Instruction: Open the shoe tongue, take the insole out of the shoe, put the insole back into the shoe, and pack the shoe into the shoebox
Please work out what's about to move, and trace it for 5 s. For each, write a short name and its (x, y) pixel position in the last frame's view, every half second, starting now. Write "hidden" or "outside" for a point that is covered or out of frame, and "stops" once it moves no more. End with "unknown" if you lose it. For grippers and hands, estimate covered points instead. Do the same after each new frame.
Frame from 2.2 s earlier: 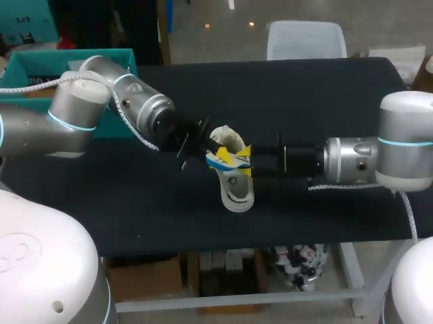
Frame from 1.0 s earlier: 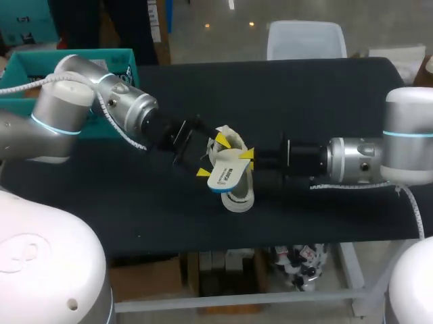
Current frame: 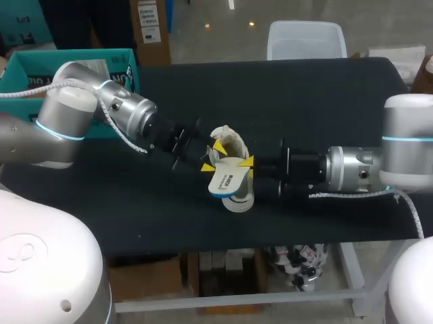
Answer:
robot's left gripper: (218, 158) (219, 165) (220, 166) (224, 163) stops

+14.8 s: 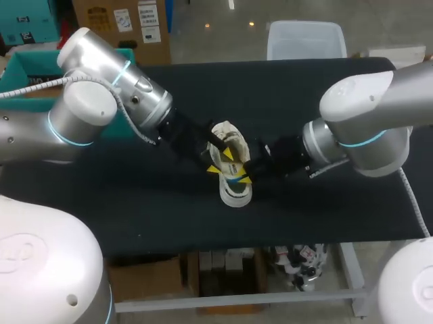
robot's left gripper: (224, 161) (214, 148) (196, 135) (206, 128) (200, 125) (197, 127) (186, 131) (190, 123) (190, 125) (187, 130) (194, 132)

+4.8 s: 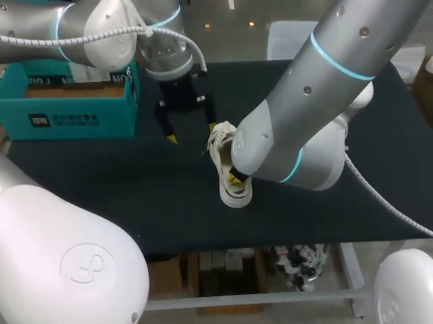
white-trimmed canvas shoe: (231, 164) (231, 164) (231, 164) (231, 164) (231, 164) (230, 164) (229, 163) (218, 143) (209, 117) (187, 102) (165, 90)
white insole with blue underside: (231, 165) (231, 165) (231, 165) (231, 165) (231, 165) (231, 165) (230, 164) (220, 145) (210, 119) (187, 104) (166, 93)
robot's left gripper: (191, 131) (194, 133) (202, 136) (214, 151) (211, 156) (216, 155) (216, 151) (208, 131) (197, 99) (171, 85) (158, 75)
robot's right gripper: (235, 179) (252, 168) (279, 163) (288, 157) (289, 138) (290, 131) (285, 128) (287, 124) (281, 122) stops

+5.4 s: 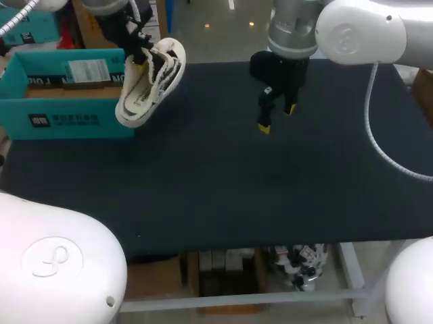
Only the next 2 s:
white-trimmed canvas shoe: (151, 82) (113, 64) (82, 59) (72, 64) (73, 71)
white insole with blue underside: (149, 86) (110, 69) (79, 64) (70, 70) (71, 76)
robot's left gripper: (138, 63) (97, 37) (72, 38) (57, 35) (61, 49)
robot's right gripper: (278, 118) (283, 120) (278, 126) (273, 127) (273, 128)

